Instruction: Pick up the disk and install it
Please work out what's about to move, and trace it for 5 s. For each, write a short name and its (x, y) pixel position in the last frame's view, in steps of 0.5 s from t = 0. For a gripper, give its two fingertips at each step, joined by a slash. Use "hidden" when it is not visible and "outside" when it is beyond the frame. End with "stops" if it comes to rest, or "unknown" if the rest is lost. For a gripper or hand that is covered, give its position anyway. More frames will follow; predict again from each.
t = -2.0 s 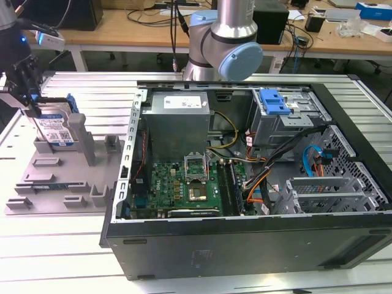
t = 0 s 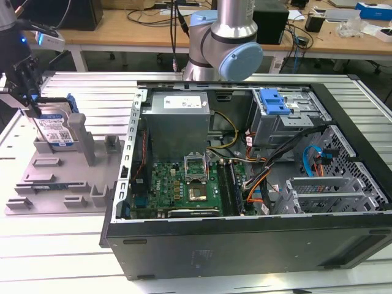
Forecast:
hard disk in blue caddy: (55, 125) (48, 111) (41, 97) (35, 84) (29, 69) (24, 58) (21, 51) (20, 47) (23, 48) (29, 51) (37, 54)
black two-finger gripper: (34, 116)/(37, 109) (26, 102)/(29, 95) (17, 87)/(21, 80) (9, 72)/(13, 65) (3, 54)/(6, 48) (0, 41)/(1, 35) (0, 33)/(0, 27) (0, 28)/(0, 22) (0, 29)/(0, 24) (1, 33)/(1, 27) (5, 37)/(8, 31)

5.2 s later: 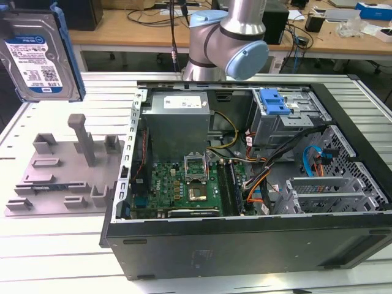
hard disk in blue caddy: (40, 56) (52, 60) (67, 64) (85, 68) (104, 73) (125, 77) (150, 82) (175, 87) (200, 92) (225, 99) (249, 105)
black two-finger gripper: (6, 39)/(11, 32) (20, 43)/(25, 36) (37, 47)/(41, 40) (57, 51)/(61, 44) (77, 56)/(81, 48) (100, 60)/(103, 53) (127, 66)/(129, 58) (154, 72)/(155, 63) (181, 77)/(181, 69) (208, 84)/(207, 75) (235, 91)/(233, 82)

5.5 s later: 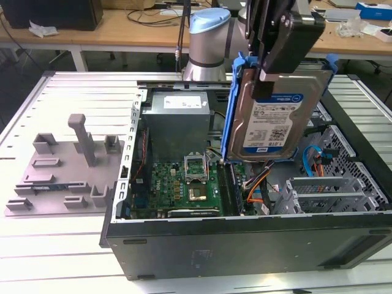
hard disk in blue caddy: (274, 112) (276, 112) (277, 112) (277, 112) (277, 112) (277, 112) (278, 113) (278, 114) (279, 116) (284, 118) (293, 121)
black two-finger gripper: (262, 99)/(259, 89) (263, 99)/(261, 89) (264, 99)/(262, 89) (264, 99)/(262, 89) (265, 99)/(262, 89) (264, 99)/(262, 89) (264, 100)/(262, 90) (265, 102)/(262, 92) (265, 103)/(263, 94) (271, 107)/(268, 97) (281, 112)/(278, 101)

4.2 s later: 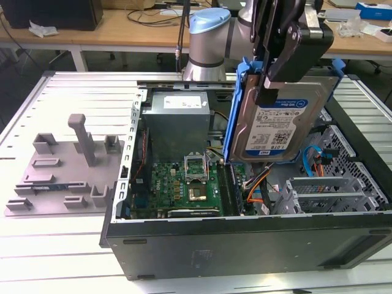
hard disk in blue caddy: (279, 116) (288, 119) (298, 122) (317, 123) (335, 125) (353, 127) (361, 127) (362, 128) (361, 128) stops
black two-finger gripper: (265, 104)/(263, 94) (275, 109)/(272, 99) (288, 113)/(284, 103) (310, 115)/(306, 105) (333, 117)/(328, 107) (355, 119)/(350, 108) (364, 119)/(358, 109) (366, 120)/(359, 109) (365, 121)/(358, 111) (363, 122)/(357, 112) (362, 124)/(356, 114)

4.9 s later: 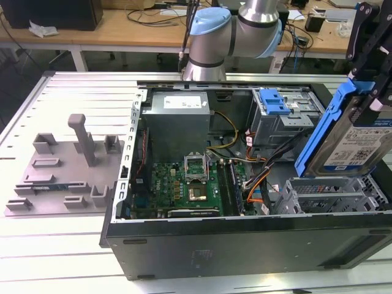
hard disk in blue caddy: (360, 130) (359, 132) (358, 133) (357, 135) (357, 137) (358, 138) (357, 140) (357, 141) (357, 143) (356, 144) (355, 146)
black two-finger gripper: (363, 124)/(356, 113) (361, 126)/(355, 115) (360, 127)/(354, 117) (359, 130)/(352, 120) (359, 132)/(353, 122) (359, 134)/(353, 124) (359, 136)/(353, 126) (358, 138)/(352, 128) (358, 140)/(352, 129) (357, 141)/(351, 131) (356, 143)/(350, 133)

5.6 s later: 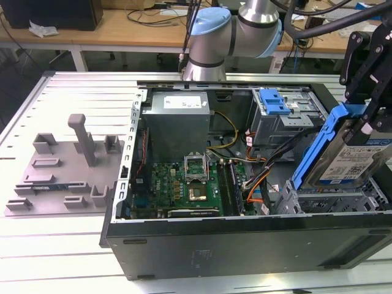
hard disk in blue caddy: (355, 148) (353, 150) (351, 153) (349, 156) (346, 159) (344, 161) (337, 171) (327, 184) (316, 198) stops
black two-finger gripper: (355, 145)/(349, 135) (352, 148)/(347, 138) (350, 151)/(345, 141) (348, 154)/(343, 144) (346, 157)/(340, 147) (343, 160)/(338, 150) (341, 164)/(334, 151) (340, 167)/(330, 150) (338, 170)/(326, 149) stops

